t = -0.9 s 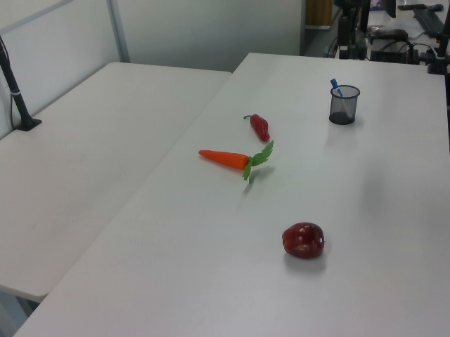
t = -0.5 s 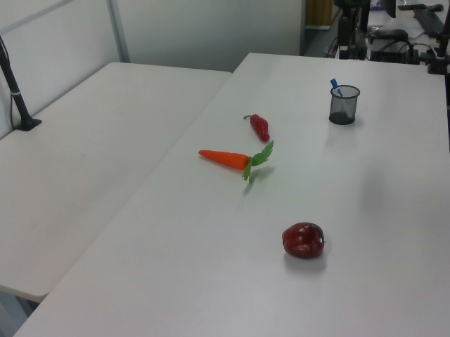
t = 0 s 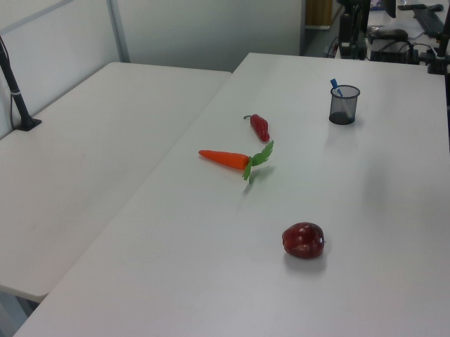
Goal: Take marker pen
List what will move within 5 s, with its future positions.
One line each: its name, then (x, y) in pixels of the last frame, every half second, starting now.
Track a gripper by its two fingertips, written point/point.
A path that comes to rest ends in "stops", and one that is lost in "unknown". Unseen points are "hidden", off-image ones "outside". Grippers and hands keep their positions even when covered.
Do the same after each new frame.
blue and white marker pen: (342, 99) (342, 99) (342, 99) (342, 99) (342, 99) (344, 98) (342, 82) (338, 63) (327, 74) (328, 117) (328, 155)
gripper: (353, 41)/(345, 54) (357, 39)/(345, 52) (354, 54)/(340, 66) (345, 71)/(334, 80) (337, 81)/(332, 85) (336, 82)/(333, 84) (334, 68)/(332, 70) (335, 37)/(332, 39) (318, 52)/(316, 54) (315, 96)/(312, 99) (313, 140)/(311, 143)

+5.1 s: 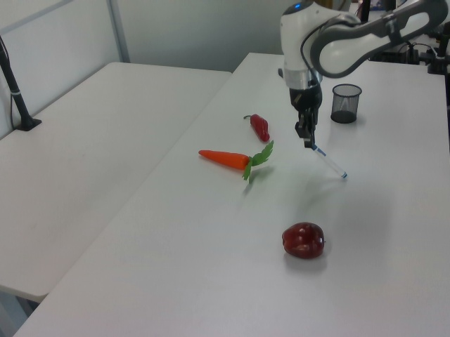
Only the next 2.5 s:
blue and white marker pen: (328, 161) (326, 172) stops
gripper: (311, 143)/(310, 146) (309, 151)/(306, 157) (303, 128)/(295, 145) (317, 85)/(309, 103) (349, 48)/(342, 65) (350, 49)/(343, 66)

